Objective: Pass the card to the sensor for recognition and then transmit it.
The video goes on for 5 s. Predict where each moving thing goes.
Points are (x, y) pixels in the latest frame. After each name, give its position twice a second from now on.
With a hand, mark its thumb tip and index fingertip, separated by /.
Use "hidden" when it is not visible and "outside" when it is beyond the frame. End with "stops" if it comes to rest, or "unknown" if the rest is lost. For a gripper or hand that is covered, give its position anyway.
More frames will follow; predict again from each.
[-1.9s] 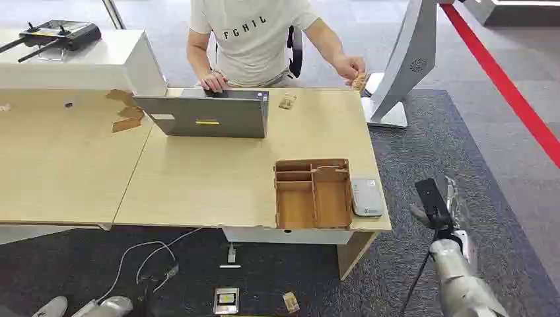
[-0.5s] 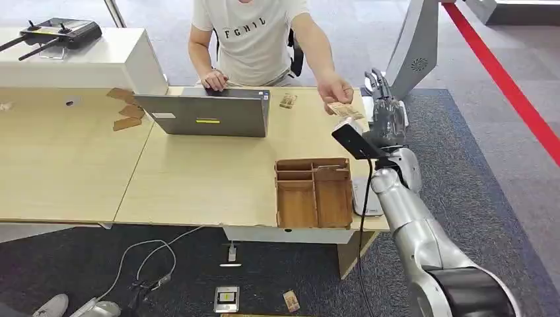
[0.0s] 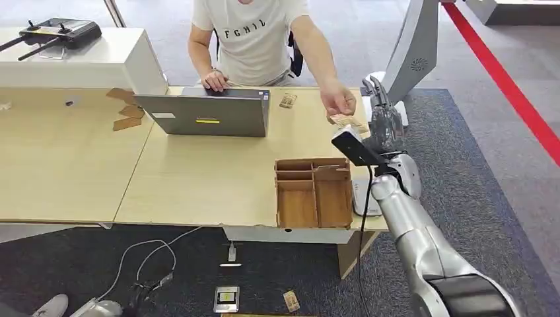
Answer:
tan printed card: (348, 123) (353, 116) (356, 123) (363, 124) (368, 131) (374, 155) (380, 178) (381, 184) (381, 184) (371, 153) (359, 135)
human hand on the right: (347, 114)/(353, 113) (349, 111)/(355, 109) (344, 106)/(352, 108) (311, 98)/(318, 108) (294, 95)/(300, 108) (290, 95)/(296, 109) (291, 95)/(296, 109) (291, 95)/(296, 109) (291, 95)/(296, 109) (291, 95)/(296, 109) (292, 87)/(300, 102)
right robot hand: (355, 128)/(365, 81) (353, 123)/(353, 104) (354, 127)/(352, 116) (361, 131)/(359, 121) (367, 139)/(364, 129) (371, 162)/(368, 153) (376, 184)/(374, 176) (377, 189)/(374, 182) (377, 189)/(374, 182) (369, 159)/(365, 151) (358, 142)/(354, 133)

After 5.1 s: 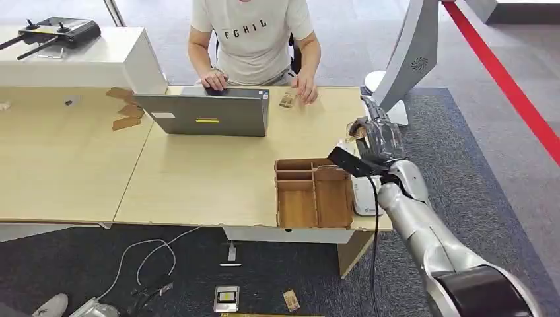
tan printed card: (356, 132) (351, 129) (346, 126) (344, 114) (302, 94) (290, 95) (287, 100) stops
human hand on the right: (292, 85)/(301, 100) (309, 98)/(317, 106) (326, 111)/(332, 113) (334, 109)/(341, 107) (304, 87)/(310, 90) (287, 85)/(296, 94) (279, 93)/(286, 103) stops
left robot hand: (145, 292)/(135, 302) (151, 288)/(141, 299) (157, 284)/(148, 296) (162, 280)/(153, 293) (163, 278)/(155, 291) (158, 279)/(149, 292) (161, 267)/(163, 282) (164, 258)/(169, 272) (160, 262)/(164, 277) (149, 267)/(151, 281) (138, 272)/(139, 286)
right robot hand: (355, 139)/(352, 130) (351, 136)/(347, 127) (347, 132)/(342, 123) (341, 130)/(339, 117) (325, 140)/(336, 99) (336, 91)/(337, 40) outside outside outside outside (359, 121)/(351, 77)

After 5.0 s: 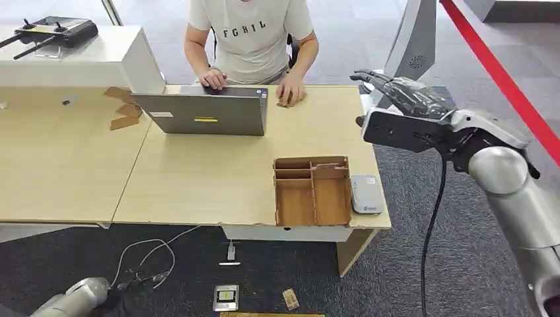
left robot hand: (137, 272)/(138, 286) (140, 262)/(144, 276) (143, 257)/(148, 269) (147, 252)/(153, 265) (150, 250)/(157, 264) (150, 250)/(156, 263) (142, 250)/(147, 264) (136, 250)/(139, 266) (132, 250)/(135, 266) stops
right robot hand: (359, 121)/(351, 77) (337, 159)/(329, 100) (322, 166)/(307, 110) (308, 174)/(292, 124) (309, 176)/(293, 129) (322, 172)/(309, 125) (330, 171)/(310, 122) (333, 171)/(309, 122) (329, 172)/(305, 124) (329, 176)/(305, 130) (333, 179)/(310, 135)

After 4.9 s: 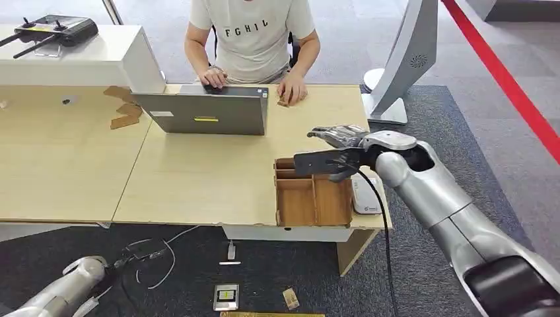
right robot hand: (331, 179)/(308, 134) (338, 181)/(316, 139) (336, 185)/(315, 142) (338, 183)/(318, 141) (339, 181)/(318, 139) (337, 177)/(318, 140) (335, 172)/(322, 147) (332, 167)/(326, 154) (325, 166)/(317, 154) (320, 165)/(311, 154) (318, 164)/(309, 153)

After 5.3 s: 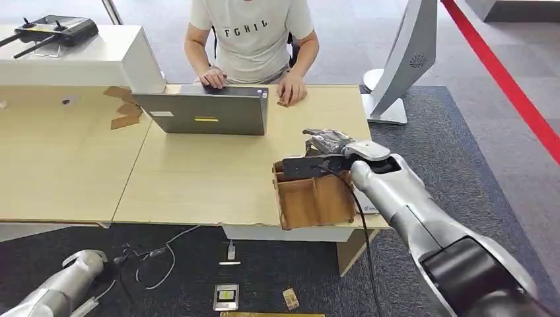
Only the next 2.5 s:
small brown card: (317, 156) (319, 151) (322, 140) (325, 129) hidden hidden
human hand on the right: (279, 95)/(285, 103) (279, 95)/(285, 103) (282, 93)/(290, 103) (284, 92)/(294, 103) (290, 95)/(305, 105) (315, 99)/(325, 102)
left robot hand: (132, 247)/(132, 262) (137, 242)/(139, 256) (140, 240)/(141, 254) (142, 239)/(143, 253) (147, 237)/(149, 251) (157, 236)/(160, 249)
right robot hand: (318, 162)/(309, 152) (319, 158)/(311, 147) (322, 146)/(313, 136) (325, 135)/(315, 125) (322, 121)/(312, 109) (330, 111)/(321, 98)

